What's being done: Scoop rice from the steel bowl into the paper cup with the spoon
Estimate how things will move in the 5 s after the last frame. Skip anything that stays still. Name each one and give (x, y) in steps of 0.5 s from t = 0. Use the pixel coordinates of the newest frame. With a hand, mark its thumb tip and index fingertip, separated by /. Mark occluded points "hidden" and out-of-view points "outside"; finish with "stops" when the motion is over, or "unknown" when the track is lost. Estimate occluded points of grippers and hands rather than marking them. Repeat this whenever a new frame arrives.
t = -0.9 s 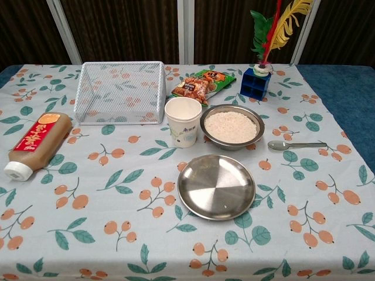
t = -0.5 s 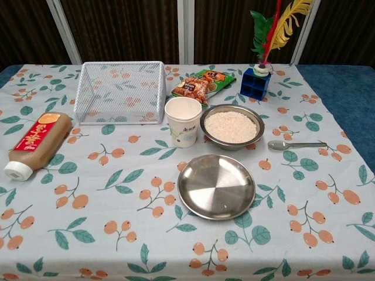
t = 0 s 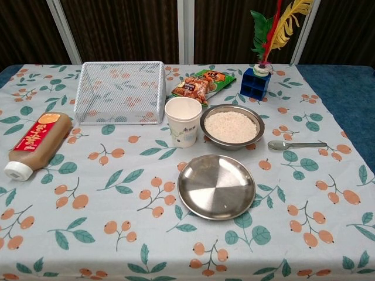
translucent gray plastic spoon: (296, 145) (296, 145) (296, 145) (296, 145) (295, 143) (306, 129) (295, 104) (262, 106) (244, 118) (242, 118) (249, 103)
right five-fingered robot hand: outside (325, 143)/(316, 129) (313, 148)/(311, 137) (307, 150)/(310, 142) (306, 150)/(312, 144) (319, 135)/(326, 130) (308, 104)/(314, 98) (276, 101)/(272, 99) (255, 113)/(249, 113) (257, 114)/(251, 112) (264, 102)/(257, 99)

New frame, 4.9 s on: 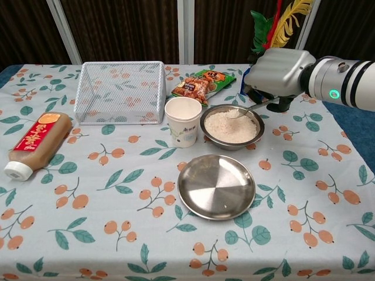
translucent gray plastic spoon: (253, 108) (236, 86) (212, 82) (196, 87) (192, 89) (192, 90) (195, 87) (195, 88) (200, 76) (208, 120) (216, 162)
right five-fingered robot hand: (267, 107)/(260, 104) (250, 85)/(244, 82) (227, 77)/(220, 76) (209, 75)/(200, 76) (204, 75)/(195, 77) (204, 77)/(195, 78) (206, 77)/(198, 78) (207, 78)/(199, 79) (213, 68)/(206, 68) (225, 116)/(224, 111) (234, 161)/(238, 151)

